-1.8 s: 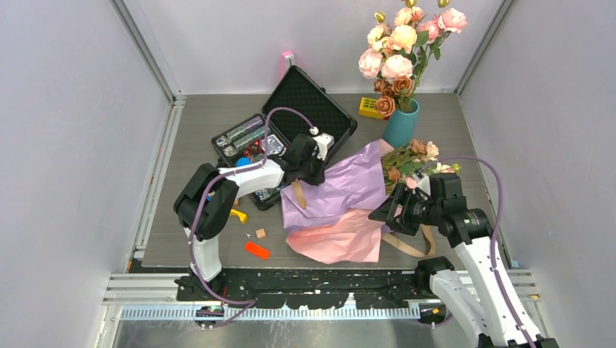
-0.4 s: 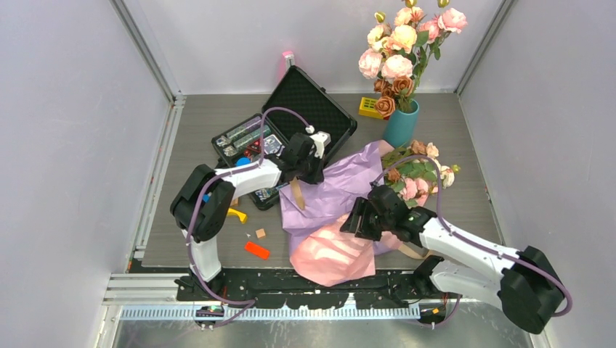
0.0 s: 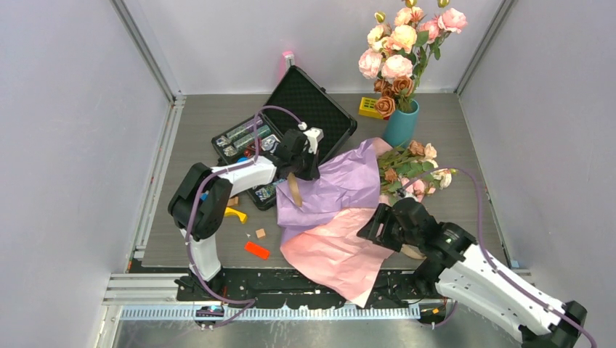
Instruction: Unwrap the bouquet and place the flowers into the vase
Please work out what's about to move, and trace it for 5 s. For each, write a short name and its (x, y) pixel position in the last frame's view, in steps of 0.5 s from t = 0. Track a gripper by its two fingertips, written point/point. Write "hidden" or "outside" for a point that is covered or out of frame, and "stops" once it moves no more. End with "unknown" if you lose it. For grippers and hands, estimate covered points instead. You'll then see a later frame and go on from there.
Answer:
robot's right gripper: (358, 234)/(373, 241) (370, 199)/(389, 204) (340, 220)/(355, 223) (351, 231)/(368, 237) (370, 219)/(394, 229) (351, 193)/(376, 199) (339, 204)/(352, 206) (342, 212)/(353, 213) (354, 225)/(364, 226) (365, 235)/(375, 237) (371, 219)/(390, 226)

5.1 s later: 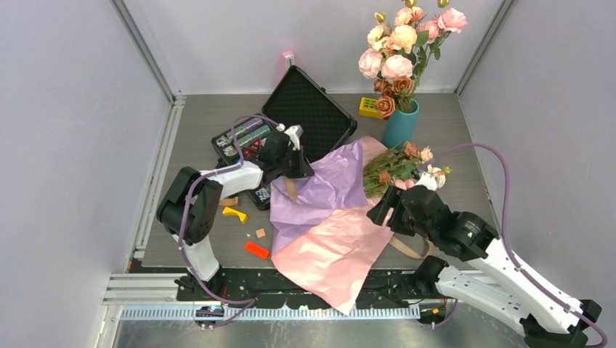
robot's left gripper: (312, 172)/(313, 172) (311, 173)/(312, 173) (301, 164)/(312, 165) (300, 185)/(319, 196) (300, 201)/(318, 212) (304, 200)/(321, 215) (306, 192)/(325, 213) (302, 188)/(321, 212) (297, 194)/(314, 219) (294, 193)/(304, 207) (298, 185)/(299, 185)
robot's right gripper: (368, 214)/(388, 221) (337, 201)/(351, 203) (339, 206)/(359, 209) (364, 197)/(384, 205) (365, 203)/(379, 211) (363, 203)/(364, 204) (363, 187)/(363, 187) (364, 182)/(364, 182) (364, 180)/(364, 180) (364, 179)/(364, 179) (366, 174)/(371, 180)

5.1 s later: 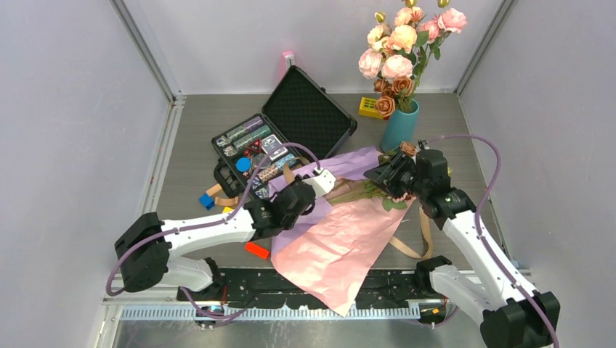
pink and purple wrapping paper: (334, 227) (334, 221) (333, 214) (332, 209) (331, 207) (332, 208) (332, 222) (332, 225) (332, 216) (331, 211) (332, 211)
robot's left gripper: (298, 183)/(299, 183) (289, 172)/(290, 172) (285, 169)/(285, 169) (279, 168)/(279, 168) (274, 163)/(274, 163) (260, 154)/(282, 157) (260, 173)/(284, 178) (263, 186)/(284, 192) (253, 187)/(276, 193) (256, 181)/(280, 189) (265, 176)/(281, 181)
robot's right gripper: (366, 173)/(374, 181) (369, 174)/(384, 185) (348, 193)/(362, 199) (322, 223)/(338, 225) (318, 214)/(332, 218) (317, 213)/(331, 218) (314, 211)/(327, 216) (313, 209)/(327, 214) (317, 195)/(334, 200) (314, 179)/(330, 183) (312, 183)/(327, 187)

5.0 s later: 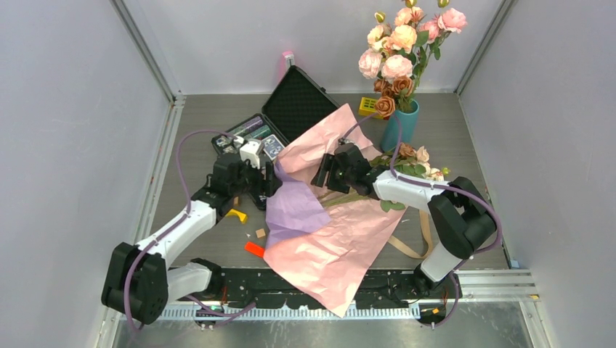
robot's left gripper: (264, 176)/(281, 181) (277, 180)/(278, 180) (277, 194)/(278, 194) (262, 193)/(279, 192) (252, 195)/(276, 194) (237, 182)/(263, 182) (206, 179)/(237, 177) (195, 180)/(226, 175) (196, 181)/(227, 176) (198, 181)/(228, 177) (201, 182)/(232, 178)
robot's right gripper: (312, 183)/(328, 187) (315, 188)/(330, 191) (324, 192)/(339, 196) (331, 213)/(348, 216) (325, 221)/(336, 225) (316, 218)/(316, 218) (274, 220)/(274, 220) (244, 238)/(244, 238) (240, 230)/(251, 222) (275, 203)/(293, 194) (317, 196)/(332, 195)

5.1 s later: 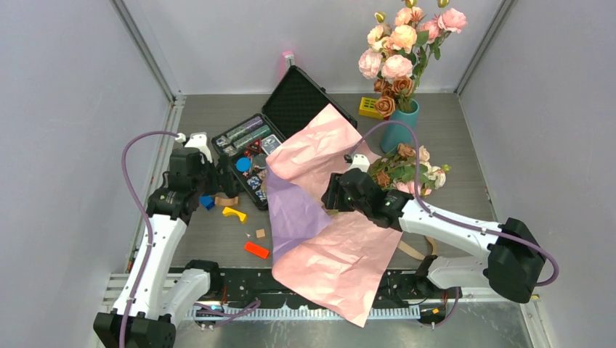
pink and purple wrapping paper: (334, 214) (333, 214) (328, 214) (318, 213) stops
robot's left gripper: (202, 182)/(232, 178) (203, 182)/(233, 178) (203, 182)/(234, 178) (205, 181)/(235, 178) (205, 181)/(235, 178) (205, 182)/(235, 179) (222, 180)/(249, 180) (266, 199)/(289, 208) (308, 218)/(326, 234) (339, 210)/(352, 225) (343, 212)/(353, 224)
robot's right gripper: (324, 198)/(338, 198) (317, 210)/(328, 209) (274, 214)/(283, 211) (249, 224)/(259, 219) (248, 220)/(263, 213) (270, 198)/(289, 189) (328, 181)/(352, 178) (359, 183)/(382, 188) (382, 179)/(402, 187) (393, 184)/(413, 191) (394, 186)/(415, 193)

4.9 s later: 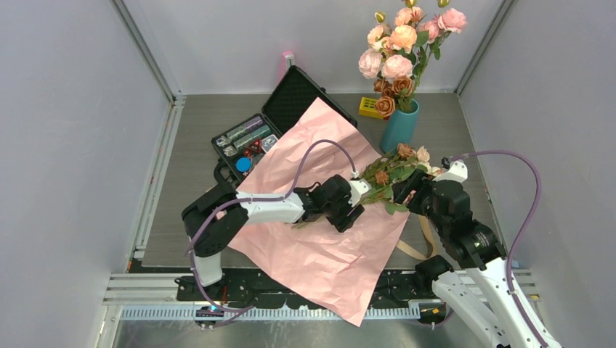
small bouquet of pink and brown roses: (384, 183) (384, 183) (384, 183) (384, 183) (383, 181) (382, 182) (375, 185) (370, 189) stops
robot's left gripper: (342, 212)/(352, 225) (345, 209)/(353, 220) (343, 201)/(351, 210) (342, 201)/(347, 208) (342, 202)/(346, 207) (347, 206)/(348, 207) (343, 211)/(344, 212) (342, 209)/(347, 215) (330, 189)/(340, 197) stops

